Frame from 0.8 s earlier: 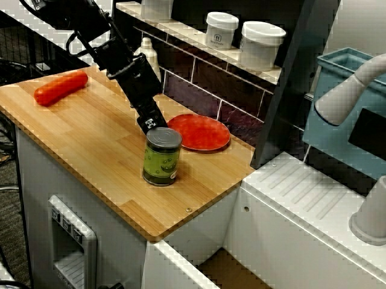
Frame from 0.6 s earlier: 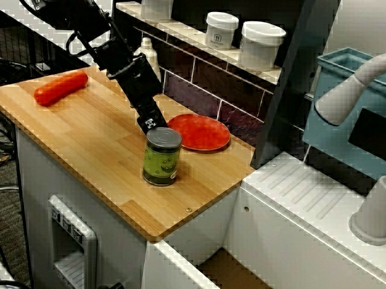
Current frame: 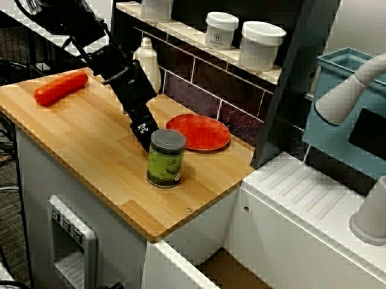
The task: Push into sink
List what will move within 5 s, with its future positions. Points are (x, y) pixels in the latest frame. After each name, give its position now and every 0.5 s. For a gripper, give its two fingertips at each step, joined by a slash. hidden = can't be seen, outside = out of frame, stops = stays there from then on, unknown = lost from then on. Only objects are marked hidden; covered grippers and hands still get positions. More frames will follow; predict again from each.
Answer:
green tin can: (166, 159) (166, 159) (166, 159) (166, 159) (191, 186) (222, 219) (254, 252) (249, 283) stops
black robot gripper: (151, 152)/(160, 146) (145, 146)/(155, 139) (144, 139)/(157, 132) (143, 132)/(159, 124) (156, 155)/(175, 147) (172, 185)/(194, 178) (189, 215)/(213, 208) (162, 260)/(194, 252) (150, 259)/(182, 246) stops

